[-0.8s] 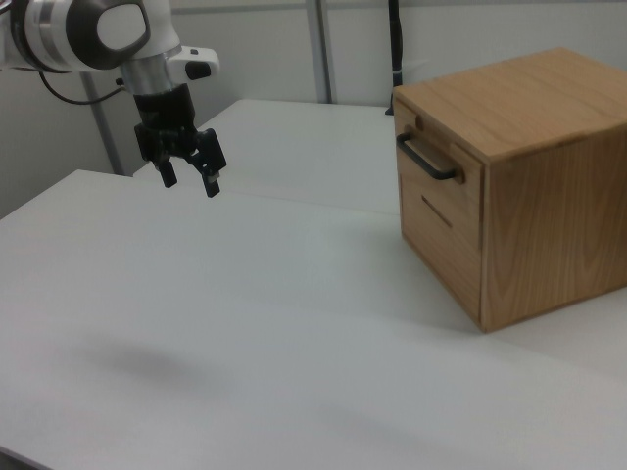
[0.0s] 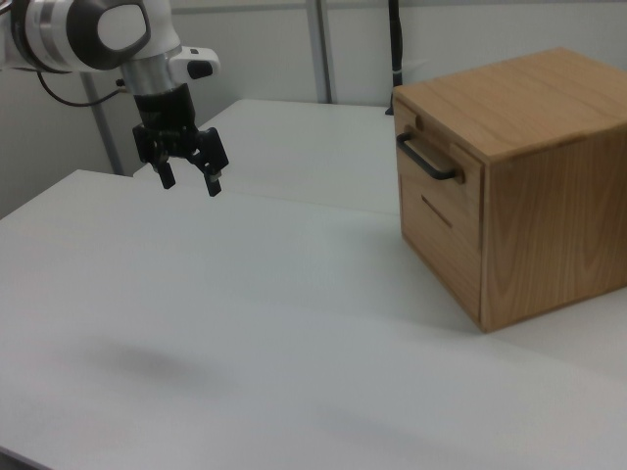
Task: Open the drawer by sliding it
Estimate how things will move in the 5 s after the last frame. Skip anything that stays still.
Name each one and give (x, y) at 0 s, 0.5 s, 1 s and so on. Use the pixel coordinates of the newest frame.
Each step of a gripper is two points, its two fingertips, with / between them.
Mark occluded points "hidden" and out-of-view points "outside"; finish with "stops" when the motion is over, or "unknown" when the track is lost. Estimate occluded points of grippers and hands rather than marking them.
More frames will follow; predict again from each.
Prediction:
wooden drawer with black handle: (489, 164) (489, 164) (489, 164) (489, 164) (489, 164) (489, 164) (489, 164) (467, 170) (444, 176) (421, 182) (404, 185)
gripper: (216, 194)/(174, 188) (265, 167)/(218, 173) (346, 143)/(302, 165) (395, 144)/(360, 178) (423, 148)/(396, 184) (421, 147)/(406, 176) (420, 152)/(416, 162) (419, 153)/(415, 162) (386, 161)/(382, 170) (342, 172)/(337, 181) (327, 173)/(323, 182)

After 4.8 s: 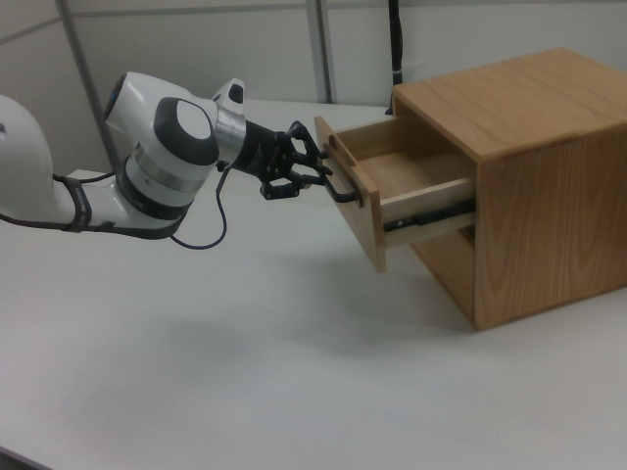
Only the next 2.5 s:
gripper: (330, 173)/(325, 182) (326, 173)/(321, 182) (315, 150)/(296, 189) (286, 140)/(252, 174) (215, 155)/(169, 164) (193, 194)/(151, 190)

